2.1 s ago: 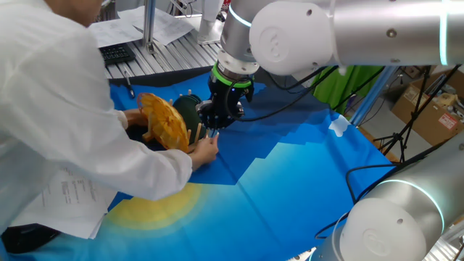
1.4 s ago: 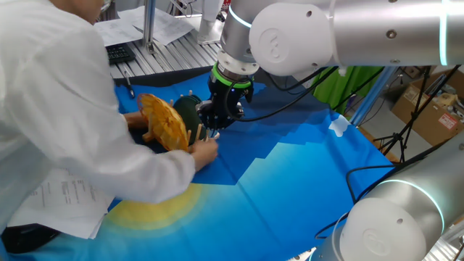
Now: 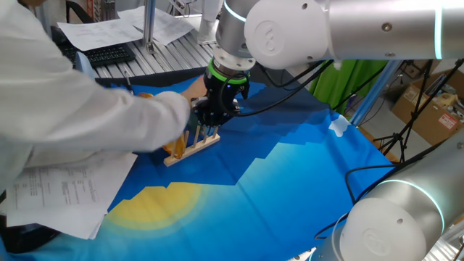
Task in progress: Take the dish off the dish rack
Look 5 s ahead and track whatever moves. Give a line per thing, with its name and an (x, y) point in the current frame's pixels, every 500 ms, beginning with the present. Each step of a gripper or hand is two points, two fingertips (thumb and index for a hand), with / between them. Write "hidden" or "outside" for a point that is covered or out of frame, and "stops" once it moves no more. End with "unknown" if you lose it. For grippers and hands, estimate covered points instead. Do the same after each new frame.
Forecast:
yellow wicker dish: (161, 124) (161, 124) (161, 124) (161, 124) (164, 121) (153, 118) (157, 102) (156, 95) (160, 91) (171, 85) (180, 85)
dark green plate: (191, 115) (189, 100) (186, 117) (186, 122) (187, 120) (184, 125) (183, 130) (183, 127) (179, 125) (175, 119) (173, 117)
wooden dish rack: (181, 131) (181, 131) (181, 131) (181, 131) (181, 130) (175, 134) (178, 133) (177, 131) (175, 128) (173, 125) (173, 123)
hand on the left: outside outside outside (148, 120)/(148, 106) (149, 120)/(150, 107) (141, 132)/(143, 123) (146, 144)/(147, 131) (149, 136)/(148, 126) (148, 142)/(149, 133) (147, 147)/(150, 140) (145, 139)/(147, 132)
hand on the right: (201, 93)/(207, 78) (197, 91)/(201, 75) (196, 104)/(202, 91) (206, 133)/(220, 132) (208, 134)/(223, 131) (207, 138)/(226, 143) (193, 150)/(213, 157) (183, 153)/(202, 159) (173, 152)/(190, 154) (159, 143)/(173, 144) (157, 136)/(170, 137)

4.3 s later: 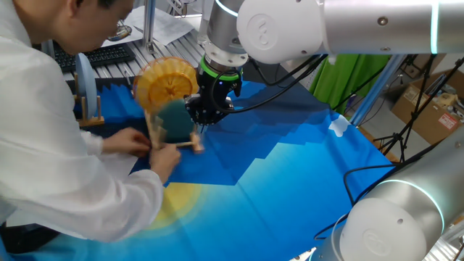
yellow wicker dish: (167, 86) (176, 85) (186, 85) (192, 85) (193, 87) (195, 91) stops
hand on the left: (148, 150)/(151, 143) (146, 142)/(148, 135) (143, 134)/(146, 127) (142, 130)/(144, 123) (140, 131)/(143, 123) (137, 132)/(142, 124) (137, 133)/(142, 124) (138, 134)/(142, 125) (141, 135)/(142, 126) (143, 129)/(146, 120) (145, 118)/(151, 109)
hand on the right: (160, 146)/(175, 147) (158, 139)/(171, 140) (156, 131)/(168, 133) (155, 127)/(166, 128) (155, 126)/(166, 128) (153, 127)/(164, 128) (148, 128)/(159, 129) (152, 135)/(162, 137) (167, 151)/(176, 158) (179, 148)/(190, 155) (195, 139)/(207, 143)
gripper: (199, 133)/(199, 133) (199, 133)/(199, 133) (199, 133)/(199, 133) (199, 133)/(199, 133) (198, 131)/(198, 131) (198, 128)/(198, 128) (198, 128)/(198, 128) (198, 129)/(198, 129) (198, 128)/(198, 128) (198, 129)/(198, 129) (203, 124)/(203, 124)

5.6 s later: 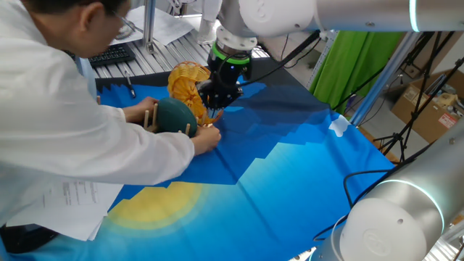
yellow wicker dish: (195, 94) (193, 93) (186, 87) (189, 91) (191, 91) (201, 96) (209, 100) (206, 101) (203, 102) stops
dark green plate: (175, 120) (175, 120) (171, 119) (173, 120) (175, 120) (186, 126) (196, 132) (185, 127) (173, 122) stops
wooden dish rack: (177, 125) (176, 125) (174, 123) (174, 125) (176, 126) (185, 132) (195, 138) (185, 133) (175, 128) stops
hand on the left: (152, 111)/(159, 102) (152, 111)/(159, 102) (148, 112)/(154, 101) (149, 113)/(157, 102) (151, 114)/(157, 103) (158, 121)/(165, 111) (165, 130)/(173, 125) outside outside outside outside
hand on the right: (203, 128)/(215, 128) (202, 128)/(213, 128) (199, 122)/(212, 122) (199, 125)/(210, 128) (201, 125)/(212, 128) (194, 132)/(206, 137) (167, 135)/(176, 142) (130, 134)/(138, 142) (93, 134)/(101, 143) outside outside
gripper: (210, 117)/(210, 117) (207, 104)/(207, 104) (209, 102)/(209, 102) (211, 101)/(211, 101) (211, 101)/(211, 101) (211, 101)/(211, 101) (212, 98)/(212, 98) (212, 94)/(212, 94) (212, 88)/(212, 88) (213, 82)/(215, 82) (211, 81)/(221, 79)

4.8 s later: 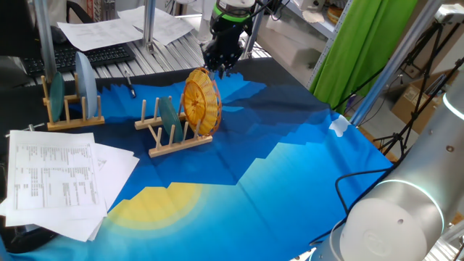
yellow wicker dish: (202, 102) (202, 102) (202, 102) (203, 103) (205, 101) (213, 98) (219, 92) (235, 78) (245, 73) (252, 72) (254, 76)
dark green plate: (171, 121) (171, 121) (171, 121) (171, 121) (172, 121) (176, 121) (180, 120) stops
gripper: (213, 81)/(217, 80) (209, 81)/(221, 79) (204, 77)/(215, 75) (205, 79)/(211, 79) (210, 77)/(211, 77) (219, 72)/(221, 72) (224, 63)/(226, 63) (230, 51)/(232, 51) (238, 47)/(239, 47) (244, 50)/(245, 50) (248, 52)/(248, 52)

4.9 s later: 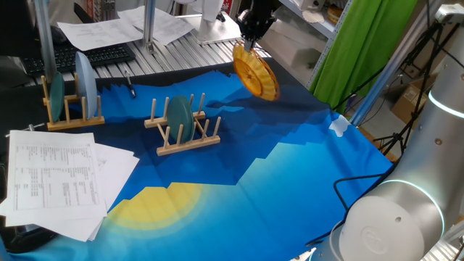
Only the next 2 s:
yellow wicker dish: (256, 71) (246, 96) (237, 122) stops
gripper: (247, 52)/(248, 52) (248, 54)/(251, 53) (242, 53)/(257, 51) stops

